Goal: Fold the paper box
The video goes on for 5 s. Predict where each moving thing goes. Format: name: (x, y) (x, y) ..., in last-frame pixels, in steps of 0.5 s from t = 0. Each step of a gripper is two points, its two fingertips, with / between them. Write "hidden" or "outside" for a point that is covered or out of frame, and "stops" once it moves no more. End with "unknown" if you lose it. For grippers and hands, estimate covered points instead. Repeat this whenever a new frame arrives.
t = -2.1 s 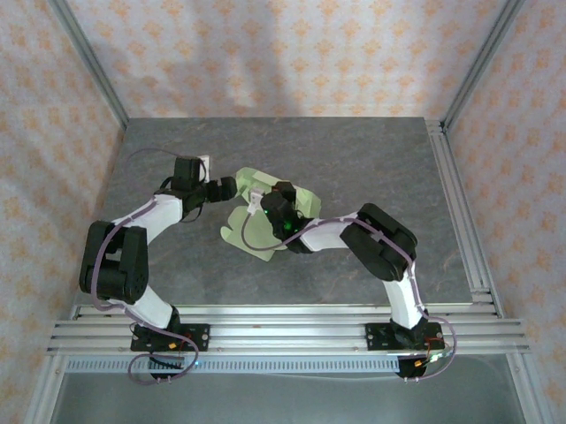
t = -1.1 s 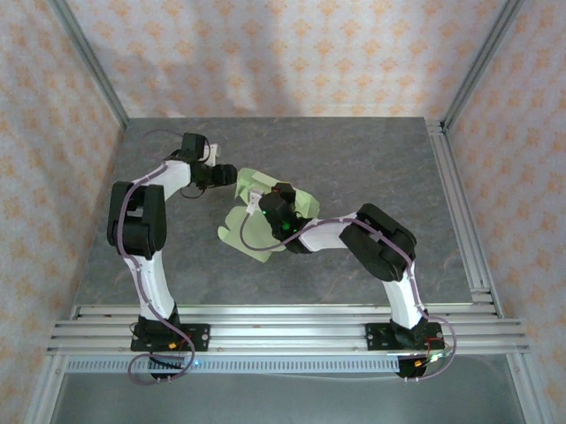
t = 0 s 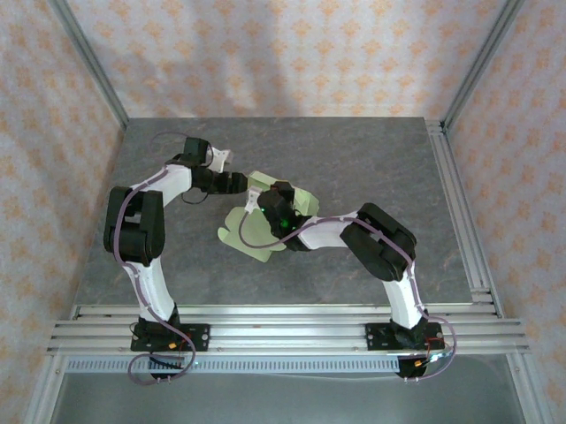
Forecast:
light green paper box: (268, 215) (267, 215) (266, 214) (264, 216) (262, 219) (264, 220) (270, 219) (279, 217) (280, 224) stops
robot's left gripper: (231, 187)/(247, 187) (233, 192)/(249, 193) (237, 193)/(252, 194) (235, 191)/(247, 192) (234, 188)/(242, 189) (237, 189)/(238, 189) (238, 190)/(238, 190) (241, 189)/(241, 189) (240, 196)/(241, 196) stops
robot's right gripper: (282, 183)/(282, 182) (282, 182)/(282, 182) (281, 182)/(281, 182) (280, 185)/(280, 185) (281, 188)/(282, 188) (279, 193)/(284, 184) (282, 188)/(285, 181) (285, 188)/(293, 170) (295, 186)/(302, 169) (287, 191)/(290, 176) (288, 189)/(289, 182)

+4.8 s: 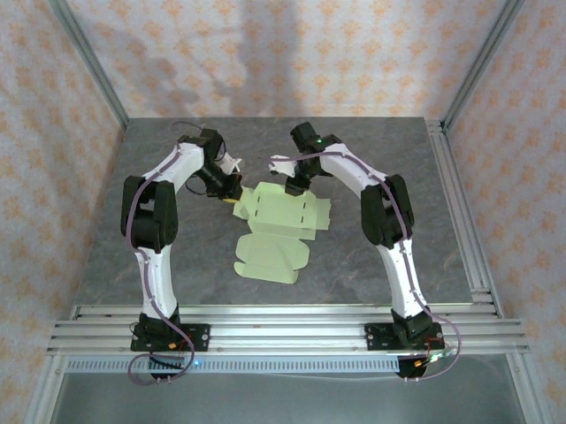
light green paper box: (279, 228) (279, 228) (280, 228) (281, 223) (281, 216) (282, 208) (285, 205) (284, 204) (282, 204) stops
robot's left gripper: (240, 201)/(240, 201) (240, 201)/(240, 201) (241, 202)/(241, 202) (239, 198)/(245, 198) (221, 185)/(244, 184) (203, 179)/(231, 177) (217, 176)/(236, 174) (225, 176)/(244, 175) (227, 179)/(246, 178) (232, 183)/(249, 182) (236, 188)/(252, 188)
robot's right gripper: (288, 191)/(289, 183) (288, 192)/(290, 185) (290, 193)/(290, 192) (293, 191)/(293, 191) (298, 179)/(298, 178) (295, 175)/(295, 175) (296, 173)/(296, 173) (291, 173)/(291, 173) (292, 173)/(292, 173) (291, 175)/(291, 175) (287, 174)/(287, 174)

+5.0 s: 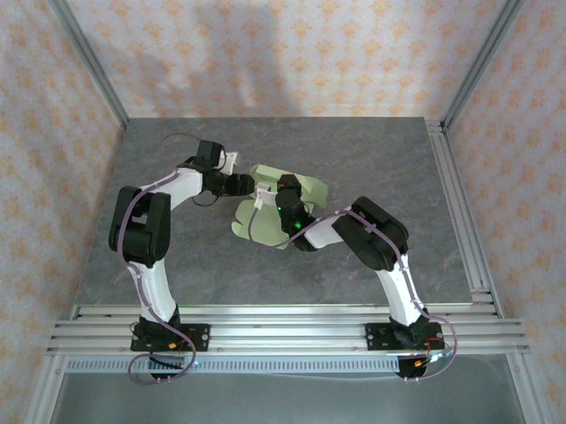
light green paper box: (279, 205) (279, 205) (278, 205) (276, 208) (275, 210) (273, 209) (269, 206) (280, 212) (285, 216) (283, 219) (281, 223)
robot's left gripper: (236, 189)/(252, 188) (239, 192)/(254, 191) (242, 191)/(256, 190) (246, 191)/(260, 190) (250, 190)/(258, 190) (252, 190)/(256, 190) (250, 189)/(251, 190) (261, 183)/(262, 183) (258, 194)/(259, 194) (259, 194)/(260, 194) (258, 199)/(261, 199)
robot's right gripper: (287, 174)/(287, 174) (286, 174)/(286, 174) (286, 175)/(286, 175) (285, 176)/(285, 176) (284, 180)/(284, 180) (279, 184)/(282, 174) (264, 173)/(282, 154) (290, 137)/(309, 134) (285, 159)/(299, 161) (270, 177)/(282, 179) (272, 191)/(285, 192)

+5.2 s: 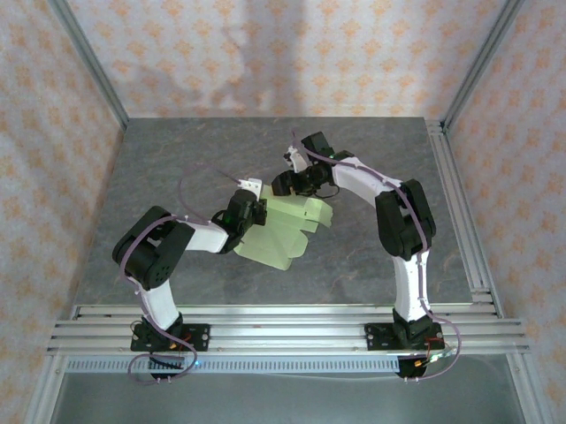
light green paper box: (281, 223) (281, 224) (281, 224) (281, 224) (280, 223) (284, 214) (282, 211) (281, 208) (288, 196) (293, 177) (293, 171)
robot's left gripper: (257, 198)/(262, 199) (257, 200)/(261, 201) (257, 201)/(261, 202) (258, 204)/(261, 205) (259, 204)/(260, 204) (268, 194)/(269, 194) (278, 185)/(279, 186) (279, 184)/(280, 184) (281, 178)/(282, 178) (278, 165)/(279, 165) (278, 158)/(279, 158)
robot's right gripper: (273, 194)/(286, 193) (272, 196)/(285, 196) (271, 198)/(284, 197) (271, 198)/(284, 197) (275, 192)/(290, 191) (305, 158)/(320, 161) (293, 173)/(304, 175) (282, 176)/(292, 176) (304, 168)/(317, 171) (326, 162)/(336, 168) (322, 154)/(326, 154)

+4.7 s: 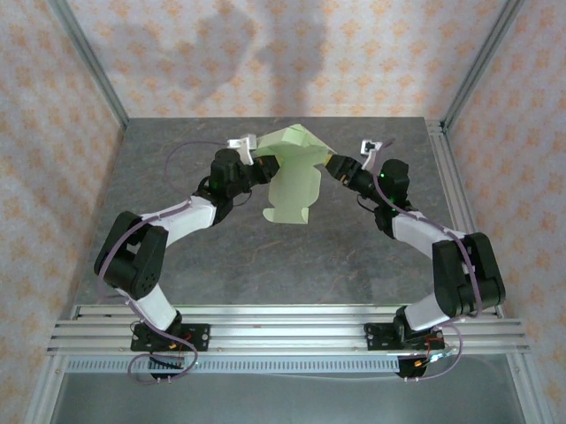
light green paper box: (294, 170) (293, 171) (292, 173) (289, 175) (282, 175) (278, 182) (278, 187) (281, 187) stops
robot's left gripper: (278, 159)/(279, 159) (278, 158)/(279, 158) (269, 160)/(270, 160) (267, 164)/(268, 164) (253, 164)/(254, 163) (251, 171)/(252, 170) (251, 173)/(252, 173) (254, 177)/(255, 176) (262, 174)/(263, 174) (263, 171)/(264, 171) (264, 176)/(265, 176)
robot's right gripper: (324, 158)/(331, 162) (314, 157)/(317, 158) (311, 159)/(311, 159) (309, 161)/(314, 163) (308, 143)/(324, 144) (280, 145)/(296, 145) (281, 153)/(290, 154) (312, 135)/(333, 135) (314, 153)/(324, 153) (298, 170)/(305, 166) (297, 171)/(305, 167)

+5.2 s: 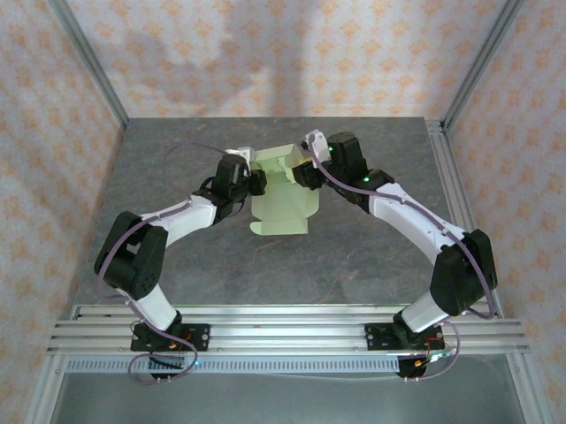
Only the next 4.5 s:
robot's right gripper: (294, 169)/(303, 164) (294, 162)/(298, 160) (295, 159)/(300, 156) (300, 156)/(303, 154) (300, 153)/(301, 152) (302, 150)/(302, 149) (301, 149)/(301, 149) (301, 148)/(302, 148) (290, 160)/(312, 146) (303, 167)/(320, 154)

